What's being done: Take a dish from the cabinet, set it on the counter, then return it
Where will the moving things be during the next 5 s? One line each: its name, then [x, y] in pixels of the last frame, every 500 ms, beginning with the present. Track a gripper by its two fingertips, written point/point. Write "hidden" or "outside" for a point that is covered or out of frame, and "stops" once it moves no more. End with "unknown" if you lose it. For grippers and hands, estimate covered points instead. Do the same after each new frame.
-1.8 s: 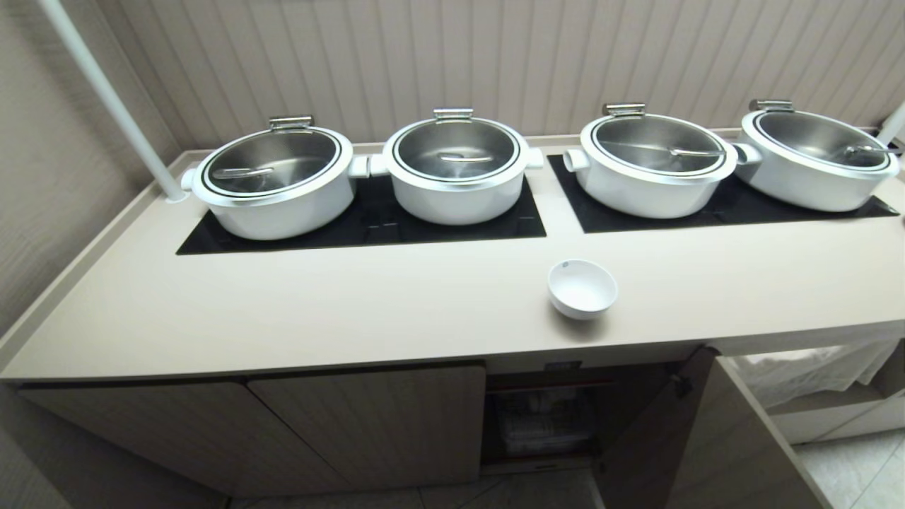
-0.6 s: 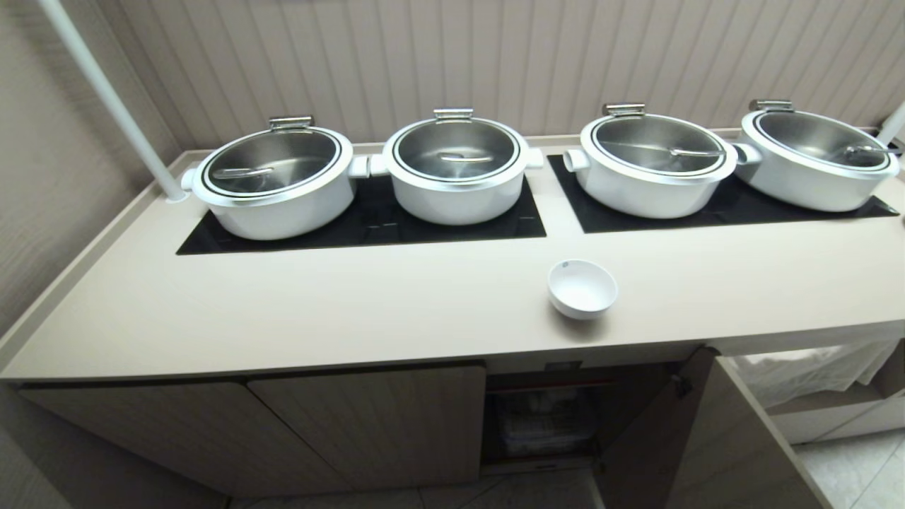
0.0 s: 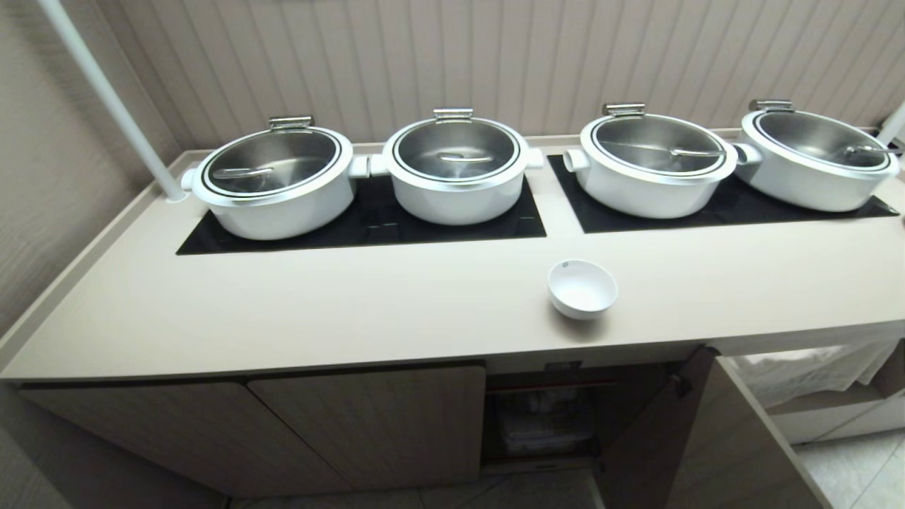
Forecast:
robot's right gripper: outside outside [890, 325]/[894, 324] [763, 318]/[766, 317] [699, 314]/[701, 313] [665, 270]/[667, 269] [649, 274]/[651, 274] [629, 266]/[631, 266] [615, 276]/[634, 275] [602, 284]/[645, 282] [595, 291]/[645, 288]

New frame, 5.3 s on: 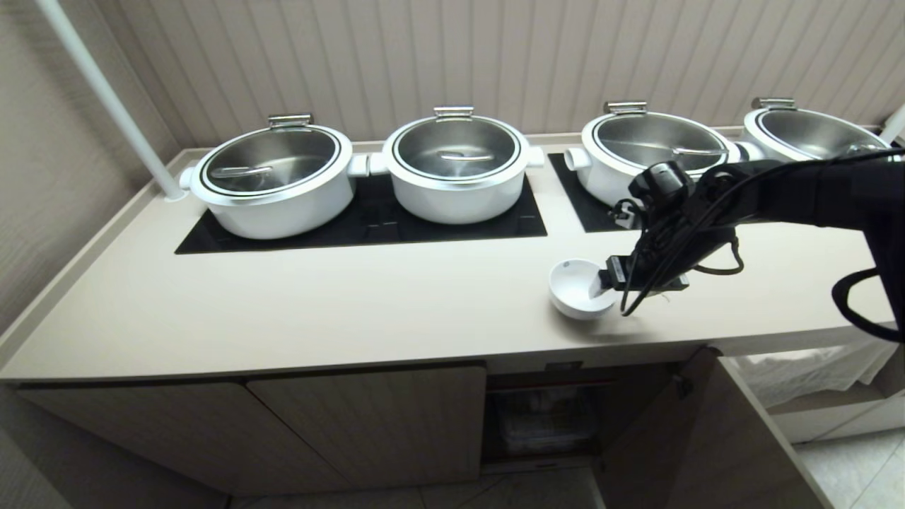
robot's right gripper: [592, 297]/[645, 293] [589, 303]/[644, 301] [583, 301]/[638, 301] [582, 301]/[637, 301] [581, 299]/[636, 300] [581, 300]/[635, 301] [579, 302]/[634, 303] [595, 297]/[618, 298] [605, 296]/[611, 296] [608, 294]/[614, 294] [618, 290]/[624, 291]

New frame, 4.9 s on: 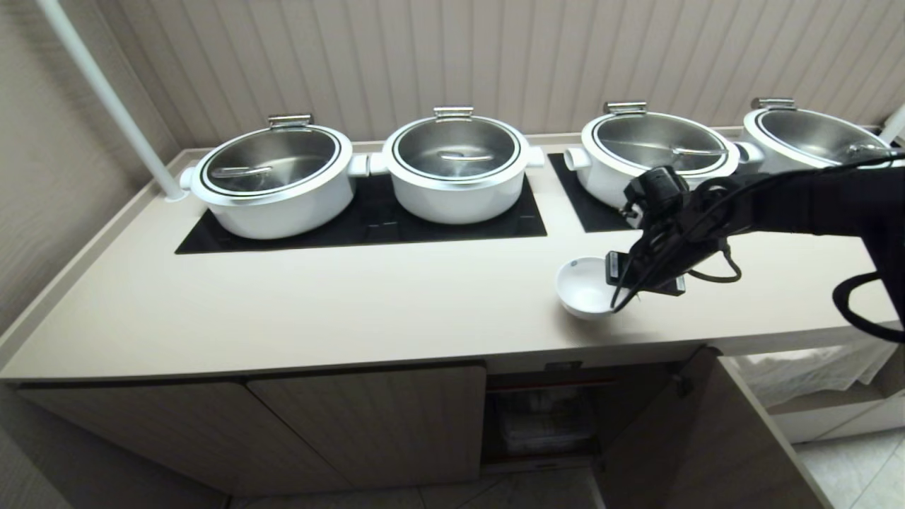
small white bowl: [591, 287] [608, 286] [637, 287] [666, 289] [700, 301] [752, 328] [805, 355] [828, 434] [794, 499] hidden hidden
robot's right gripper: [616, 291]/[622, 291] [636, 289]/[642, 291] [657, 281]/[663, 284] [677, 264]/[684, 267] [732, 313]/[740, 316] [797, 359]/[806, 362] [843, 359]/[853, 362] [865, 429]/[875, 432] outside outside outside

